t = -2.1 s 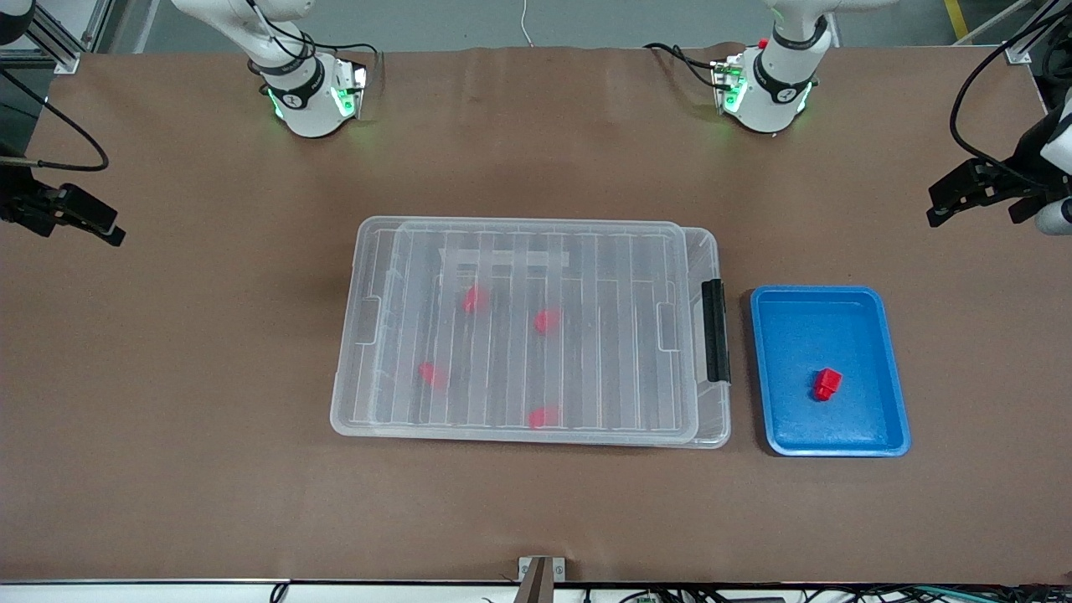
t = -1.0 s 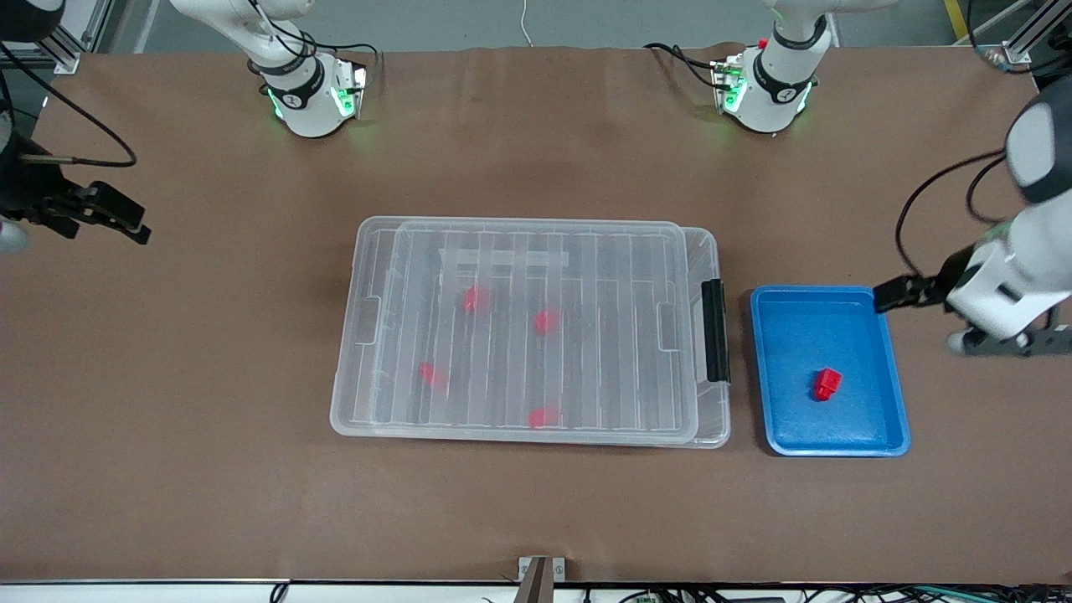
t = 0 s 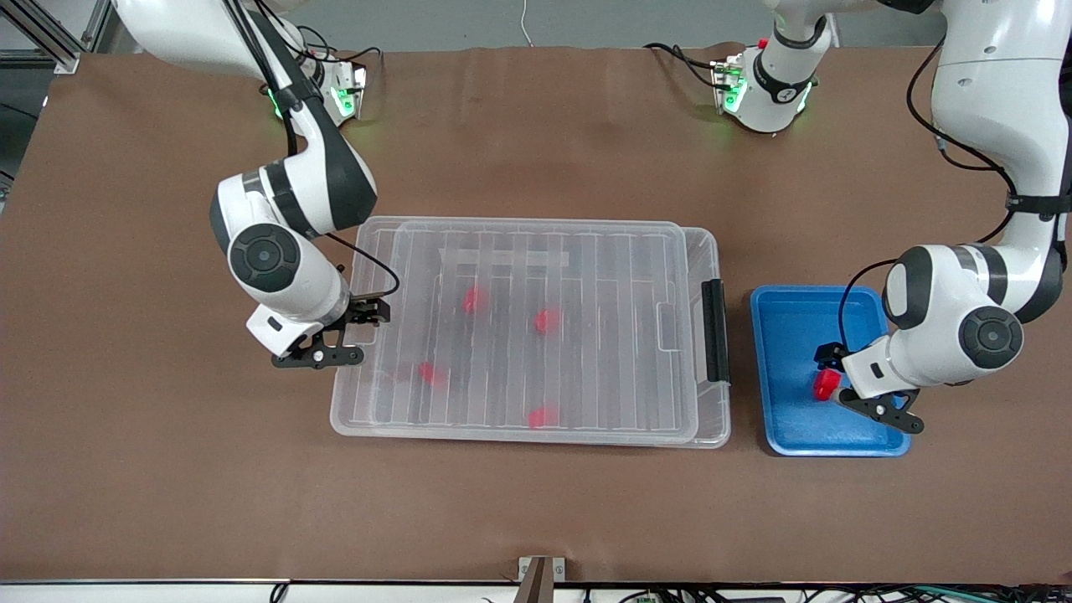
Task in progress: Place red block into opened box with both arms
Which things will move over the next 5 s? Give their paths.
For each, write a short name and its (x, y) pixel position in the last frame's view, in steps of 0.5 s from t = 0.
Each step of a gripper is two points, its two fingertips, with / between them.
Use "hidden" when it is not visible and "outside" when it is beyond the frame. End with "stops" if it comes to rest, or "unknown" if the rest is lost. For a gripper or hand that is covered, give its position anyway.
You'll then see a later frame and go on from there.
red block: (827, 385) (827, 385) (827, 385) (831, 387) (857, 396) (870, 391) (867, 392) (846, 372) (799, 353) (742, 356) (673, 353)
clear ribbed plastic lid: (518, 330) (517, 330) (504, 330) (474, 333) (426, 344) (409, 347) stops
robot's left gripper: (822, 366)/(868, 385) (818, 364)/(851, 378) (813, 374)/(843, 386) (820, 379)/(836, 386) (850, 387)/(869, 395) (863, 377)/(884, 386) (863, 379)/(884, 388) (844, 355)/(867, 362) (784, 336)/(807, 340) (729, 345)/(750, 346) (664, 343)/(684, 341)
robot's right gripper: (322, 322)/(375, 320) (328, 327)/(381, 324) (316, 333)/(369, 330) (292, 336)/(345, 334) (239, 339)/(293, 334) (206, 345)/(262, 339) (161, 351)/(225, 352) (54, 256)/(127, 267) (45, 245)/(110, 256) stops

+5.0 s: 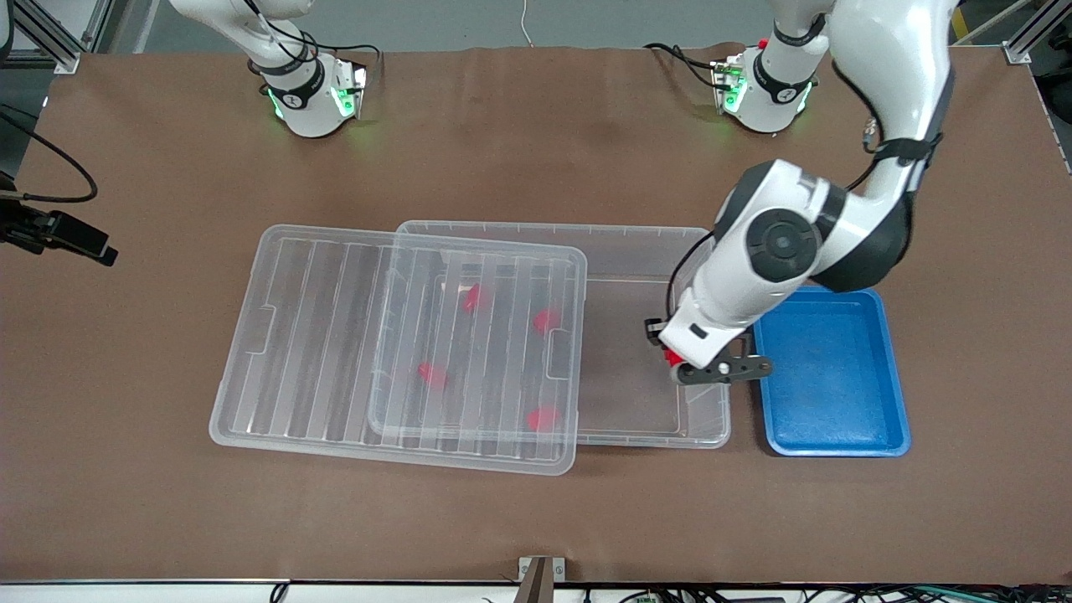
red block: (673, 353) hidden hidden hidden (633, 355) stops
clear ribbed plastic lid: (407, 347) (407, 347) (407, 347) (407, 347) (407, 347) (407, 347) (407, 347) (407, 347) (441, 344) (480, 341) (513, 339)
robot's left gripper: (664, 343)/(684, 341) (633, 343)/(651, 342) (616, 343)/(632, 343) (622, 356)/(655, 358) (616, 353)/(666, 356) (694, 339)/(757, 336) (799, 289)/(874, 280) (874, 244)/(955, 240) (901, 212)/(976, 212) (891, 208)/(965, 209) (899, 210)/(975, 209)
robot's right gripper: (46, 247)/(111, 259) (46, 247)/(111, 259) (46, 247)/(111, 259) (46, 247)/(111, 259) (47, 247)/(112, 259) (76, 254)/(126, 259) (189, 314)/(192, 314) (234, 318)/(234, 318) (267, 316)/(267, 316) (307, 313)/(307, 313) (350, 313)/(351, 313)

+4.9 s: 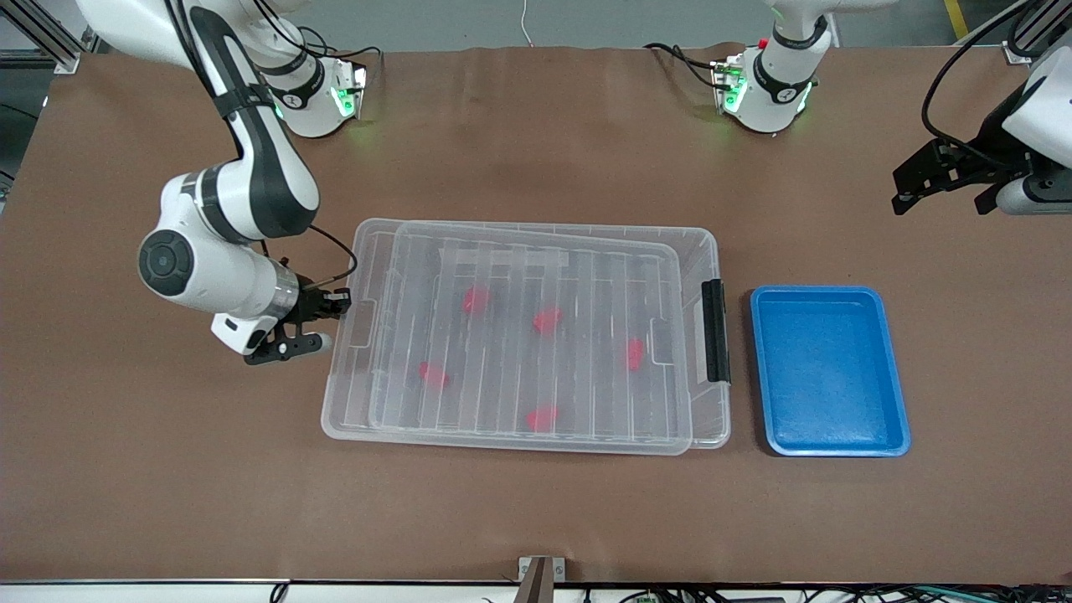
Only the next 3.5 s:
robot's right gripper: (344, 312)/(344, 312) (358, 319)/(359, 319) (231, 322)/(268, 320) (98, 246)/(162, 248) (62, 221)/(126, 225) stops

